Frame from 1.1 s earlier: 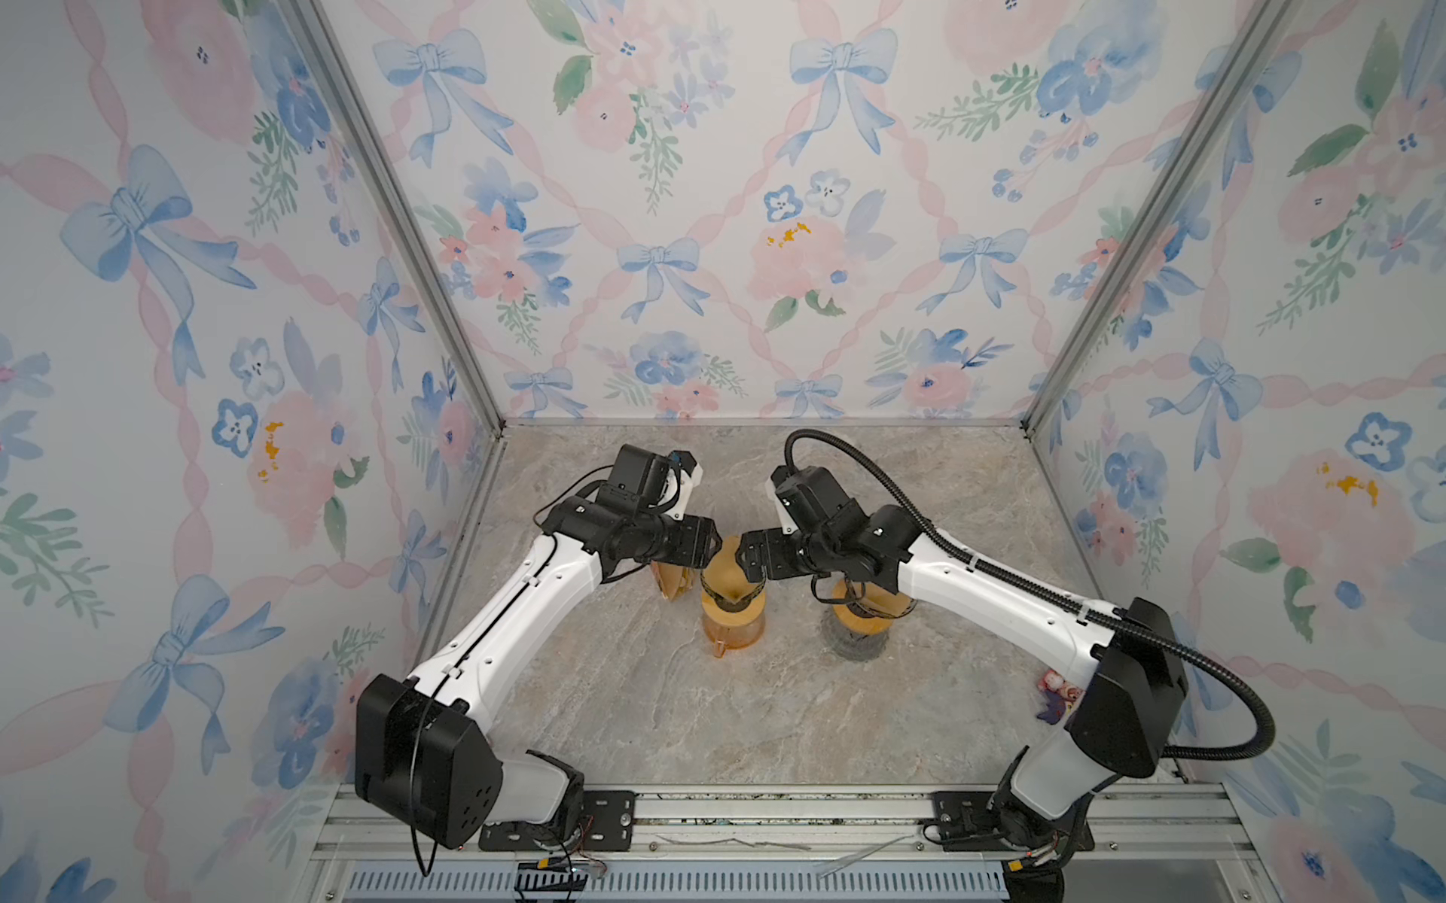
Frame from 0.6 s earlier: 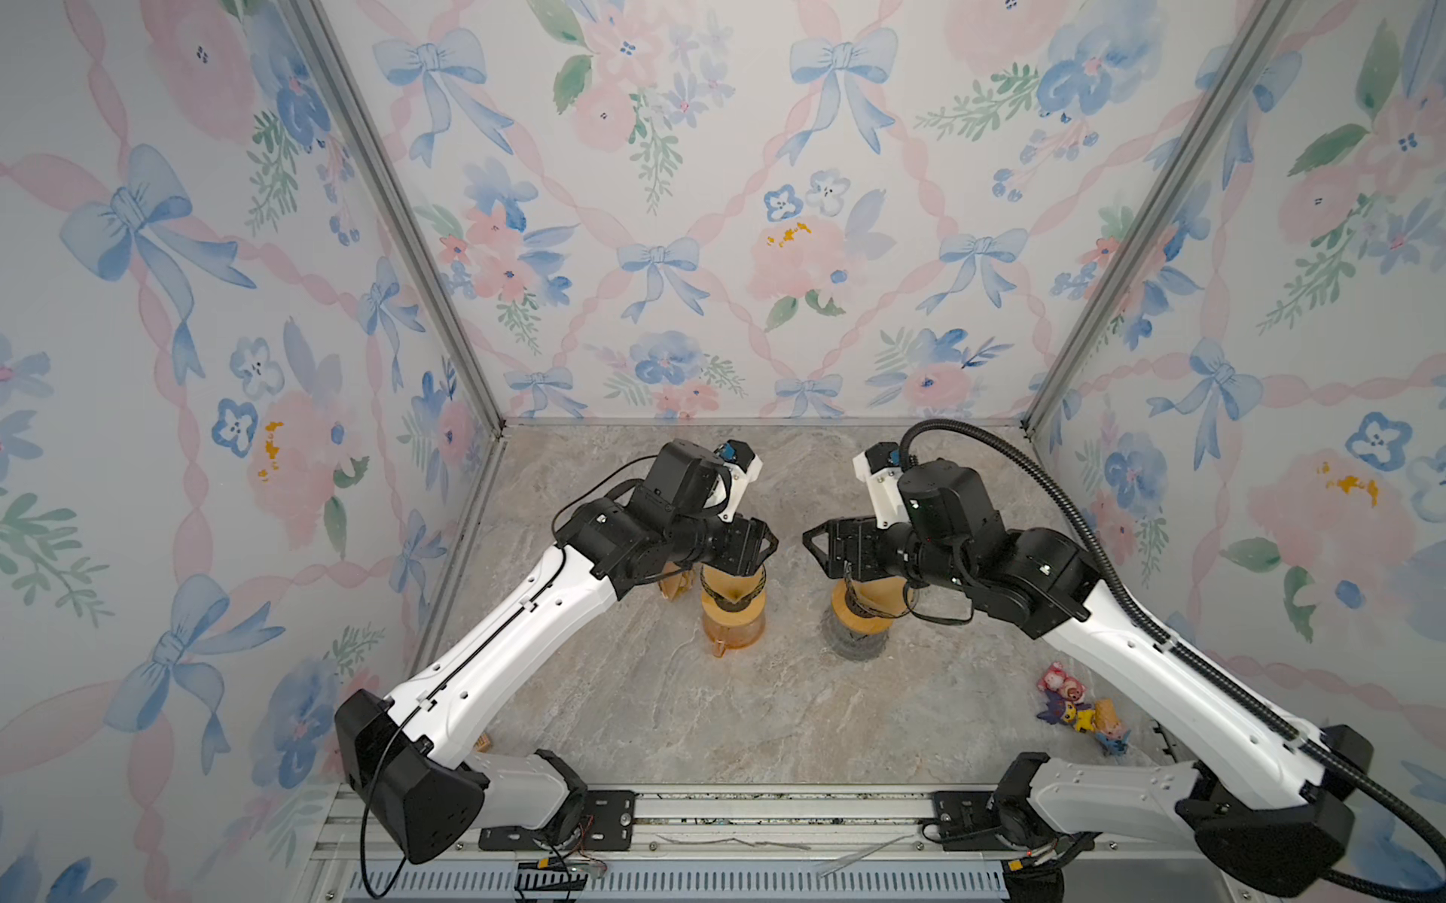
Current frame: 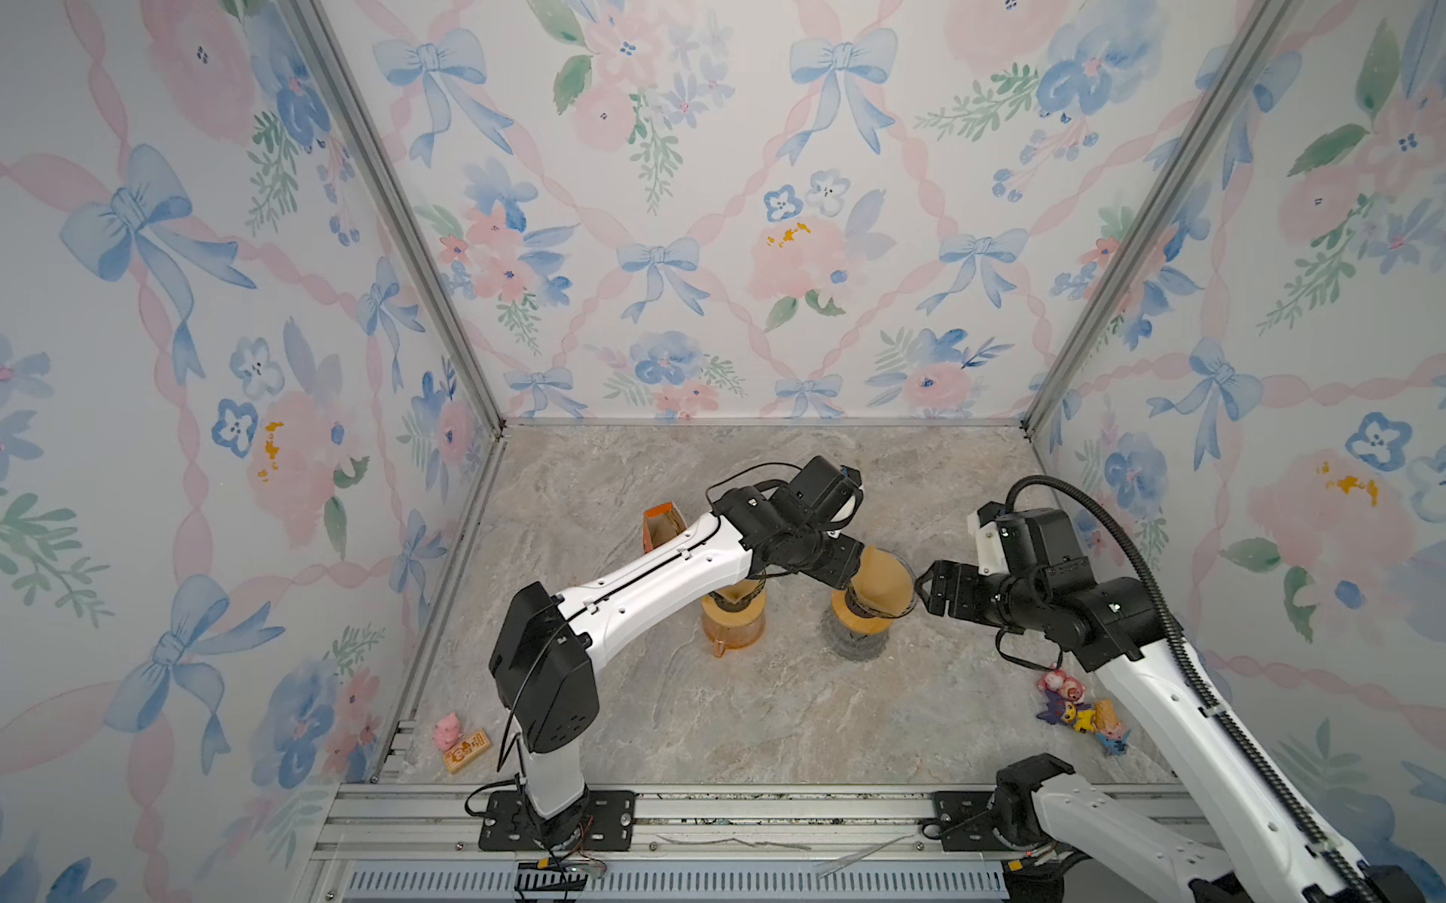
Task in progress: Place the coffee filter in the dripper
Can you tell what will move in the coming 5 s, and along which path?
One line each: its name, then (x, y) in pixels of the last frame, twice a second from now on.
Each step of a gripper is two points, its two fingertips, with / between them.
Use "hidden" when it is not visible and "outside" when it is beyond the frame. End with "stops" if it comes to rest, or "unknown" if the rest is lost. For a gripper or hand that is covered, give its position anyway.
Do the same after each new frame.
robot's left gripper: (826, 553)/(858, 566) (827, 553)/(858, 564) (821, 554)/(851, 564) (816, 567)/(845, 577) (816, 565)/(845, 575) (817, 559)/(850, 570) (817, 558)/(851, 569) (817, 555)/(851, 566) (818, 554)/(852, 564) (820, 545)/(858, 557) (779, 498)/(838, 516)
robot's right gripper: (916, 585)/(968, 594) (902, 587)/(932, 597) (898, 583)/(921, 592) (899, 584)/(915, 591) (903, 584)/(920, 590) (901, 576)/(923, 584) (884, 576)/(910, 584) (891, 574)/(918, 583) (893, 568)/(920, 578) (893, 555)/(927, 566) (903, 543)/(951, 552)

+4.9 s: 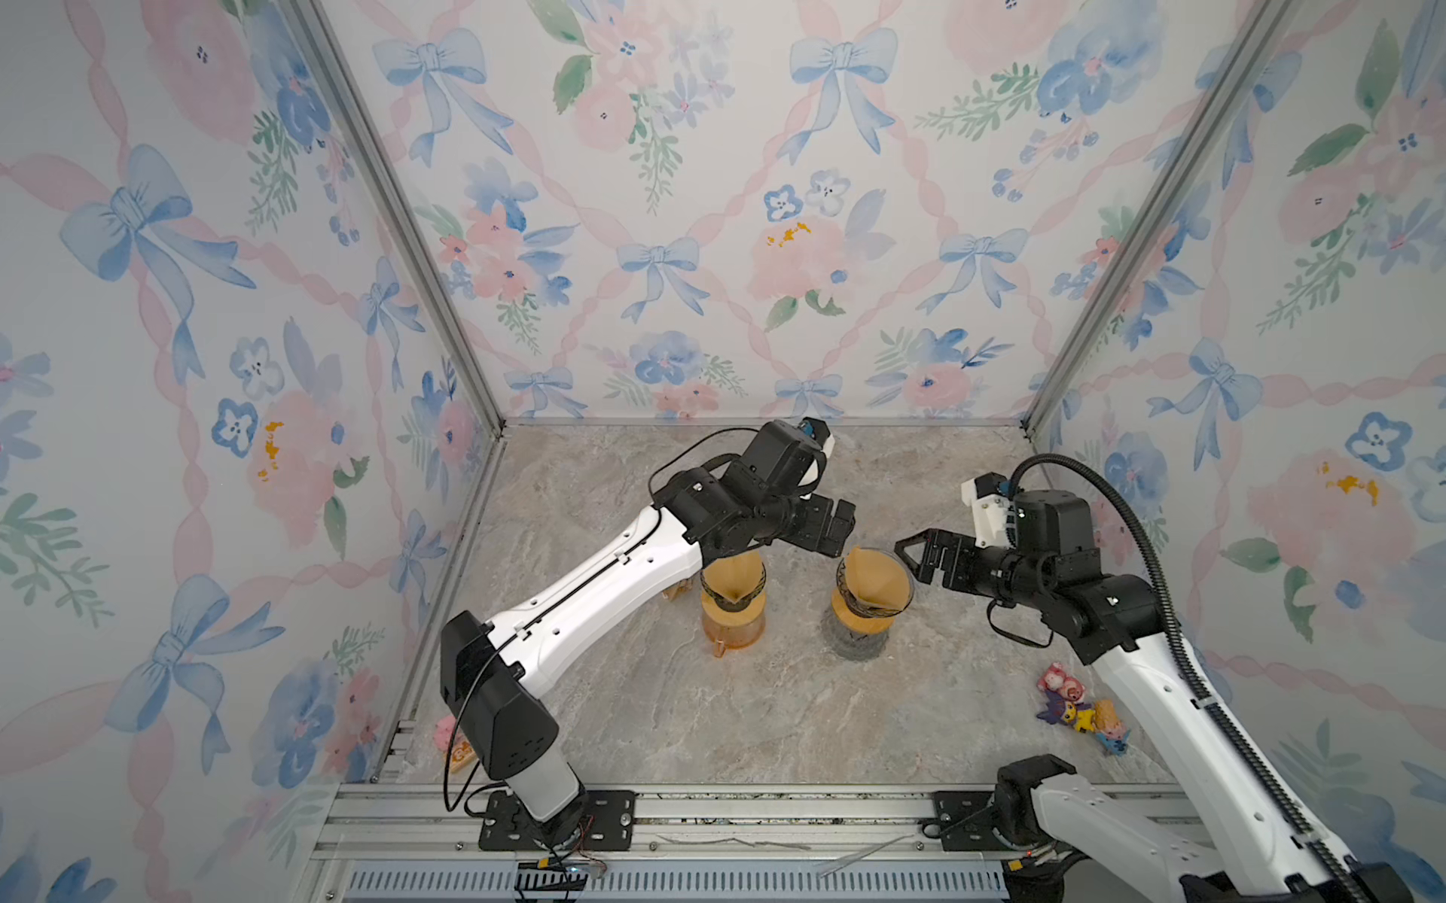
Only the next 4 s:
robot's left gripper: (795, 506)/(853, 524) (650, 493)/(711, 498) (547, 552)/(607, 539) (544, 579)/(601, 570) (554, 551)/(609, 546) (556, 543)/(612, 540) (553, 555)/(611, 552) (559, 554)/(614, 553) (561, 540)/(615, 540)
robot's right gripper: (896, 548)/(944, 558) (941, 533)/(998, 543) (956, 542)/(1019, 554) (956, 553)/(1019, 564) (950, 546)/(1013, 552) (939, 539)/(999, 544) (935, 544)/(989, 547) stops

